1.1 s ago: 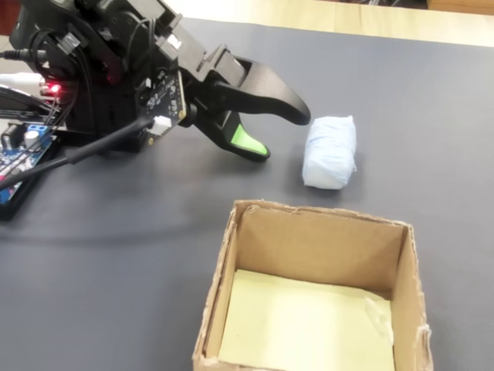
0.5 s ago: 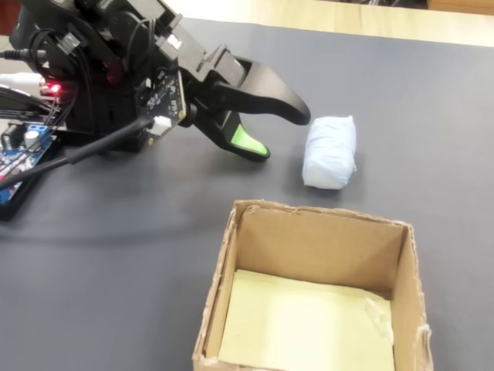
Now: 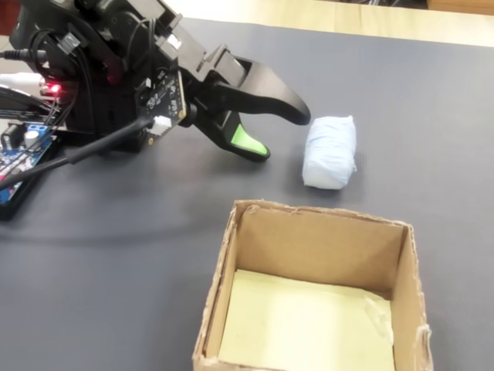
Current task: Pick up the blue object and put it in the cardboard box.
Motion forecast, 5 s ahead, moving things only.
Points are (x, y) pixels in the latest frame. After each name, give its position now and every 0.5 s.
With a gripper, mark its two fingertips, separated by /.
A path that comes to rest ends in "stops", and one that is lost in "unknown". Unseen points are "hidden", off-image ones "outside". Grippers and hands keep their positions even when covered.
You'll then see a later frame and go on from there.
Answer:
light blue yarn roll: (330, 152) (330, 152) (330, 152) (325, 152) (321, 152) (332, 155) (360, 147) (359, 145) (340, 221) (334, 295) (334, 295)
gripper: (301, 137)/(272, 154) (302, 136)/(272, 153) (308, 131)/(274, 148) (345, 121)/(304, 133) (352, 155)/(311, 158) (338, 164)/(310, 165) (400, 150)/(369, 160) (389, 150)/(362, 165) (366, 210)/(342, 219) (375, 185)/(340, 201) (373, 82)/(345, 117)

